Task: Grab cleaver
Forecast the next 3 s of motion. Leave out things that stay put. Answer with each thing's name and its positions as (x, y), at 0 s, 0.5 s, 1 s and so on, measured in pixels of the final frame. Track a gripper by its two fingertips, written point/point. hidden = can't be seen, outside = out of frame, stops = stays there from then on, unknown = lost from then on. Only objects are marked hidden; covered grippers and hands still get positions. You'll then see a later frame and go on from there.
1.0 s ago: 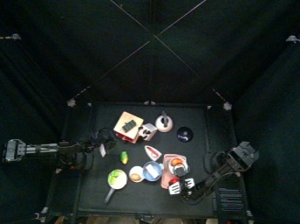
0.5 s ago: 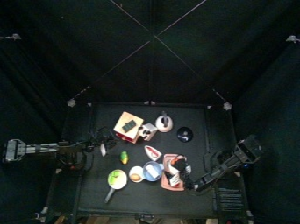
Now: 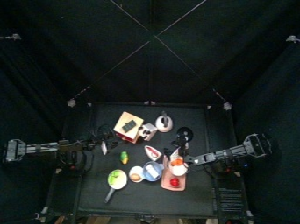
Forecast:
left gripper: (117, 143)/(113, 135) (125, 141)/(121, 132) (130, 137)/(125, 130) (133, 131)/(126, 124) (134, 128)/(125, 121) (138, 128)/(129, 120) (142, 128)/(132, 120)
right gripper: (165, 150)/(173, 143) (159, 141)/(166, 134) (161, 139)/(167, 133) (164, 135)/(171, 130) (164, 133)/(172, 126) (161, 131)/(170, 125) (158, 130)/(168, 123)

